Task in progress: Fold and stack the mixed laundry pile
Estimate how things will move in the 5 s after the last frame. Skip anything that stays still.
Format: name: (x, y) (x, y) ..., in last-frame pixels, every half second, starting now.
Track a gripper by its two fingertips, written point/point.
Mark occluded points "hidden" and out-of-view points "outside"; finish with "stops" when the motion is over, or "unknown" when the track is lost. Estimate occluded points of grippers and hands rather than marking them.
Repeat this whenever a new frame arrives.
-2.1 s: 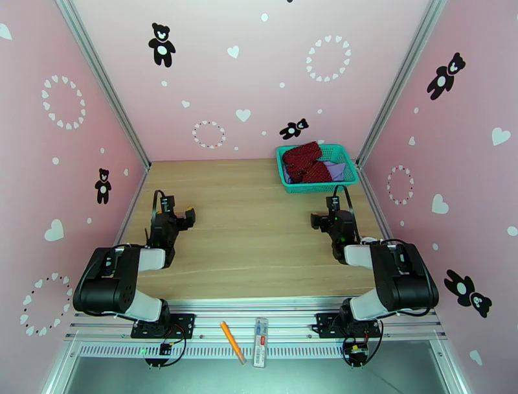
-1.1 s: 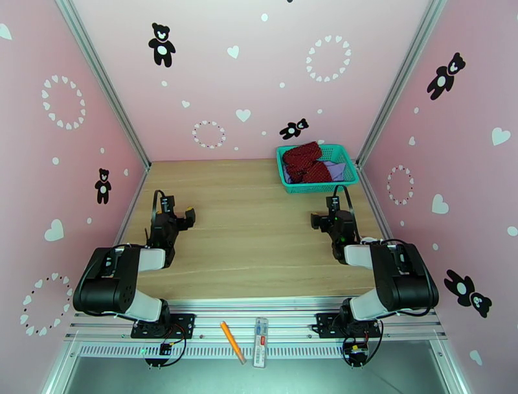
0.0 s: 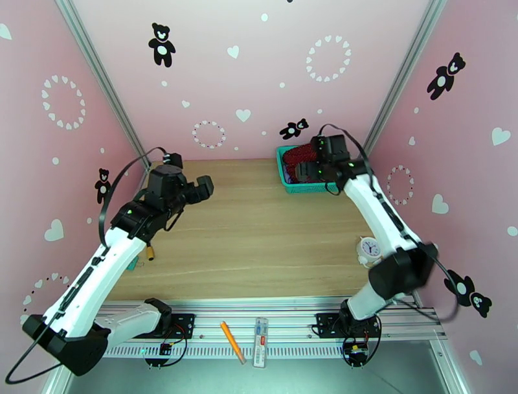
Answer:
dark red polka-dot skirt: (306, 164) (306, 164) (306, 164) (284, 150) (261, 185) (258, 220) (259, 224) (262, 219) (267, 212) (275, 216) (287, 238)
left gripper: (177, 178)/(200, 180) (205, 192)/(223, 197) (203, 190)/(222, 195) (190, 186)/(212, 192) (175, 191)/(197, 196) (192, 209)/(211, 215) (225, 226)/(239, 236) (229, 225)/(242, 237) (216, 216)/(229, 226) (223, 220)/(234, 230) (258, 245)/(264, 258)
right gripper: (298, 170)/(316, 168) (287, 164)/(304, 161) (297, 162)/(303, 160) (291, 139)/(293, 137) (269, 174)/(271, 171) (255, 208)/(265, 203) (250, 198)/(264, 190) (252, 186)/(264, 179) (262, 181)/(267, 177) (274, 185)/(276, 183) (291, 204)/(294, 201)

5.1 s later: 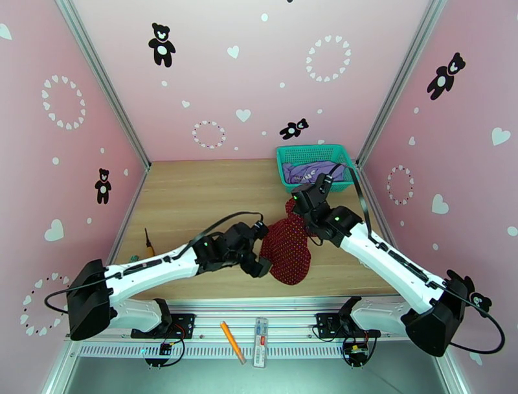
dark red polka-dot skirt: (290, 242) (295, 242) (281, 227) (263, 214) (254, 229) (253, 237) (253, 237) (253, 237) (253, 236) (246, 236) (242, 236)
left gripper: (265, 251)/(270, 263) (289, 252)/(292, 258) (263, 225)/(266, 229) (238, 201)/(240, 203) (225, 218)/(233, 224) (226, 243)/(236, 253) (234, 258)/(241, 269) (237, 264)/(241, 270) (234, 252)/(236, 254) (220, 232)/(222, 234) (211, 225)/(214, 226)
right gripper: (295, 208)/(297, 205) (296, 208)/(299, 205) (298, 207)/(300, 205) (294, 205)/(297, 202) (288, 224)/(295, 219) (289, 239)/(299, 231) (289, 244)/(301, 235) (290, 248)/(301, 238) (292, 251)/(303, 241) (286, 253)/(295, 243) (280, 259)/(285, 253)

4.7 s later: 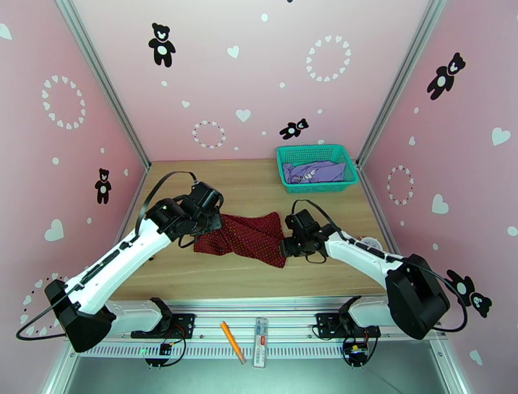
dark red polka-dot skirt: (242, 237) (242, 236) (234, 228) (234, 228) (237, 230) (237, 230) (236, 231) (232, 233) (229, 235) stops
left gripper: (213, 225)/(215, 226) (210, 225)/(213, 226) (200, 215)/(202, 216) (198, 206)/(204, 208) (196, 212)/(207, 215) (195, 226)/(206, 229) (195, 234)/(205, 237) (194, 236)/(200, 239) stops
right gripper: (282, 254)/(289, 243) (278, 263)/(282, 259) (275, 229)/(276, 226) (273, 210)/(274, 208) (271, 203)/(274, 201) (272, 204)/(274, 202) (271, 207)/(273, 206) (267, 213)/(269, 211) (264, 219)/(266, 216) (263, 221)/(265, 219) (270, 222)/(272, 220)

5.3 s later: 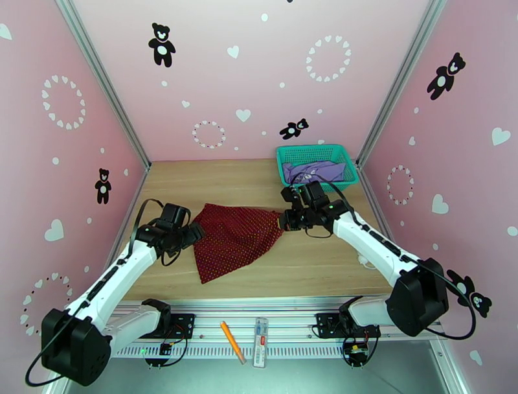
dark red polka-dot skirt: (233, 238) (235, 238) (235, 238) (234, 236) (233, 231) (232, 226) (239, 221) (239, 208) (224, 184) (213, 166) (221, 180)
left gripper: (193, 232)/(201, 237) (193, 231)/(203, 236) (195, 231)/(204, 233) (196, 228)/(200, 229) (191, 216)/(194, 218) (186, 204)/(187, 207) (186, 195)/(188, 198) (182, 179)/(184, 182) (168, 150)/(169, 153) (157, 129)/(159, 131) (163, 135)/(164, 137)
right gripper: (278, 225)/(279, 222) (280, 231)/(281, 229) (280, 233)/(282, 231) (282, 230)/(283, 227) (283, 220)/(285, 218) (285, 210)/(286, 208) (289, 198)/(290, 196) (284, 180)/(285, 178) (266, 154)/(266, 152) (251, 134)/(252, 131) (254, 134)/(255, 132)

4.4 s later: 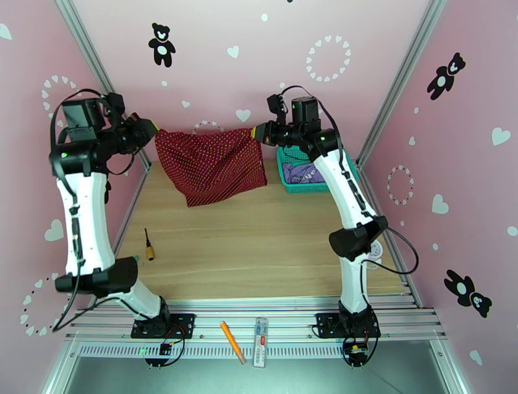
dark red polka-dot skirt: (212, 164) (219, 177) (225, 189) (224, 196) (225, 205) (236, 225) (242, 233) (241, 238) stops
left gripper: (156, 127)/(158, 130) (162, 134)/(163, 136) (167, 147)/(169, 149) (173, 187)/(175, 189) (178, 225)/(179, 227) (175, 254)/(176, 256) (179, 260)/(180, 263) (169, 263)/(185, 242) (185, 288)/(200, 270) (189, 270)/(205, 255) (193, 251)/(210, 240)
right gripper: (251, 134)/(252, 131) (254, 134)/(254, 132) (255, 143)/(256, 141) (253, 187)/(254, 185) (255, 226)/(257, 223) (278, 243)/(279, 241) (287, 258)/(288, 255) (285, 261)/(287, 258) (284, 259)/(287, 256) (284, 260)/(290, 253) (285, 260)/(294, 251)

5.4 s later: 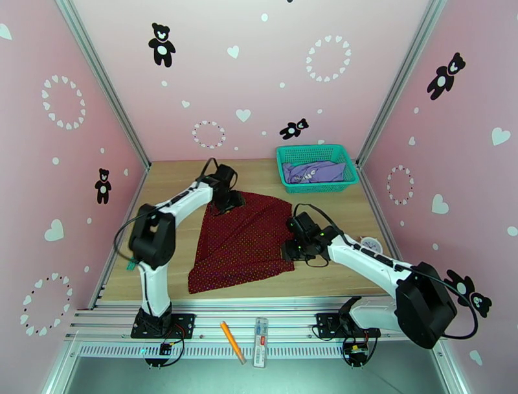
dark red polka-dot skirt: (242, 239) (240, 238) (232, 229) (231, 226) (231, 226) (231, 226) (233, 226) (237, 225) (241, 225) stops
left gripper: (220, 213)/(241, 205) (221, 205)/(231, 202) (214, 194)/(223, 192) (202, 178)/(217, 173) (190, 201)/(206, 197) (185, 229)/(201, 227) (193, 246)/(207, 246) (214, 257)/(223, 263) (228, 268)/(233, 275) (226, 271)/(230, 276) (228, 272)/(231, 276)
right gripper: (283, 257)/(293, 248) (283, 262)/(287, 258) (269, 246)/(273, 241) (267, 244)/(264, 233) (275, 256)/(272, 242) (275, 258)/(272, 247) (277, 253)/(276, 249) (286, 246)/(284, 242) (292, 241)/(291, 238) stops

